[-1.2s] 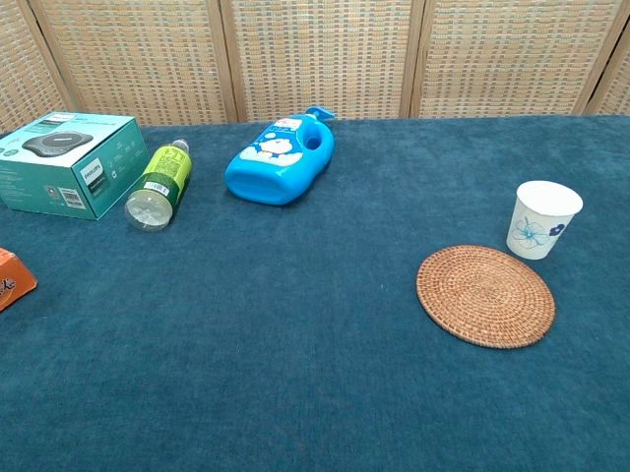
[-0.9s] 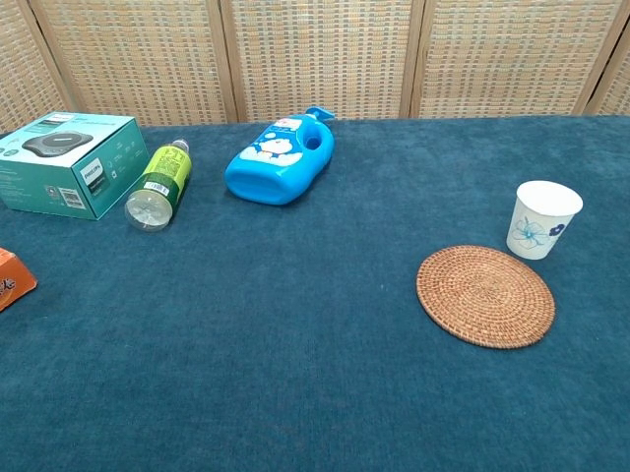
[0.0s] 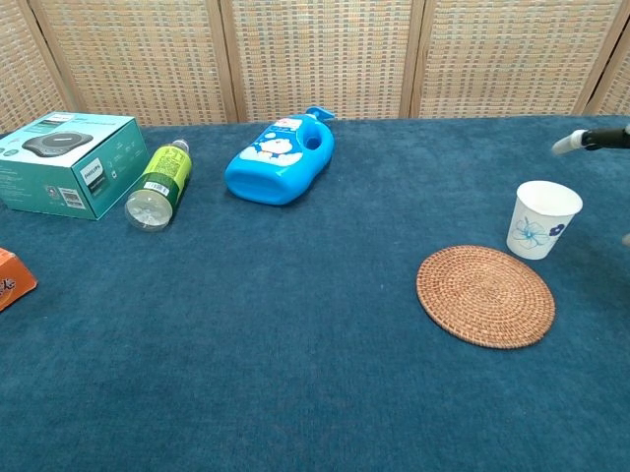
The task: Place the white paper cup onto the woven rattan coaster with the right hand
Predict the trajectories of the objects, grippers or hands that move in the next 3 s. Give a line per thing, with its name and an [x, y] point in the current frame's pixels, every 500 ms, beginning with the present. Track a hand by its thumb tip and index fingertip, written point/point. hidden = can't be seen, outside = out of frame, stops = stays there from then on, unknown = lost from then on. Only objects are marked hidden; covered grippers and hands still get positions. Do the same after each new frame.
white paper cup with blue flowers: [542, 218] [542, 218] [538, 213] [506, 213] [478, 245] [480, 258] [480, 260]
white and black robot hand: [623, 241]/[553, 149] [568, 246]/[518, 181] [541, 238]/[516, 178] [511, 238]/[483, 175] [484, 270]/[452, 204] [500, 291]/[442, 207] [546, 236]/[480, 130]

